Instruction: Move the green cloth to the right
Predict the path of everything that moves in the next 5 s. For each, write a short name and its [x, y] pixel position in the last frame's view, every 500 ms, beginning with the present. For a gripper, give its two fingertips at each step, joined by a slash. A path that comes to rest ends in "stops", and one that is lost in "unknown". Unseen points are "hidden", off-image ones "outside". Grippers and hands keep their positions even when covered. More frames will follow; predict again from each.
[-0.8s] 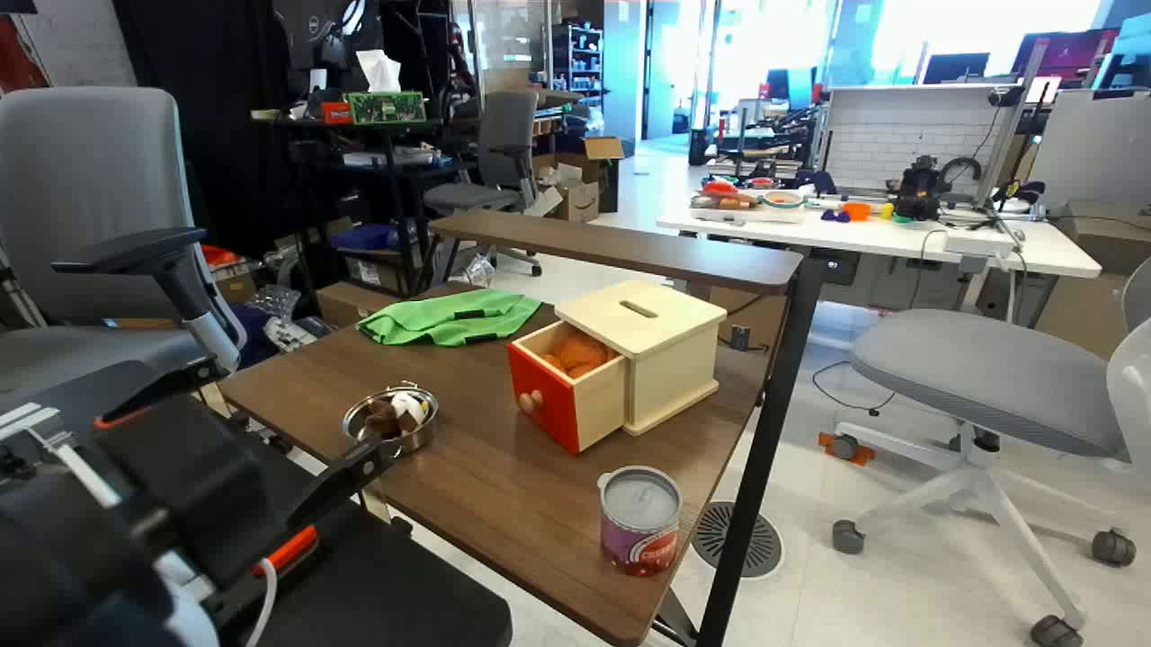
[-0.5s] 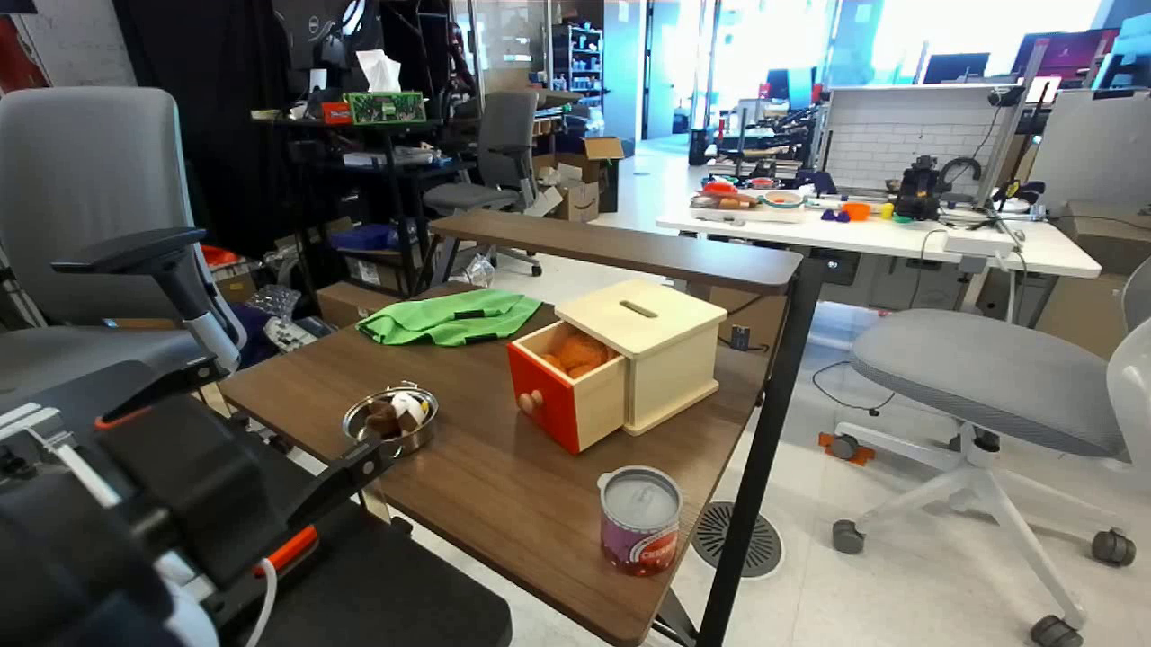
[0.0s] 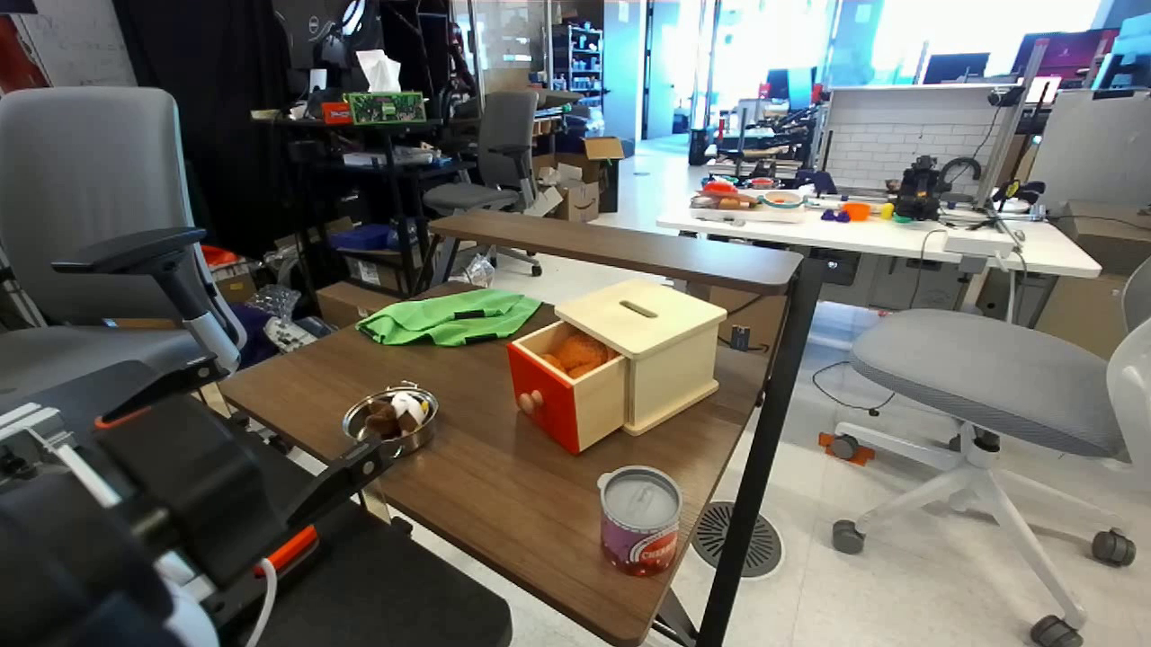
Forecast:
green cloth: [450, 318] [450, 318] [450, 318] [450, 318] [450, 318] [450, 318] [450, 319] [452, 322] [459, 329] [463, 344] [456, 364]
gripper: outside [353, 40]/[262, 54] [346, 188]/[282, 182] [401, 230]/[352, 220] [436, 256]/[395, 244] [449, 288]/[412, 273] [453, 310]/[416, 295] [460, 328]/[425, 312] [472, 344]/[439, 329] [484, 367]/[449, 353] [476, 381]/[439, 367]

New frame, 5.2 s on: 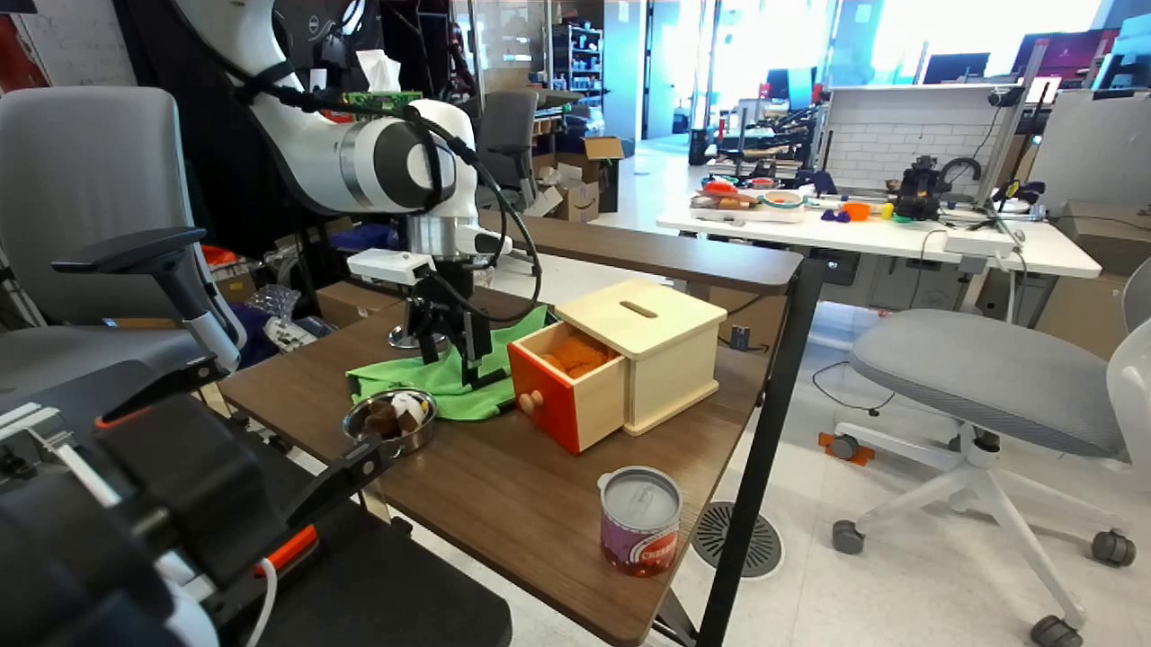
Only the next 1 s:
gripper: [470, 384]/[432, 371] [450, 377]/[412, 365] [418, 302]/[376, 295]

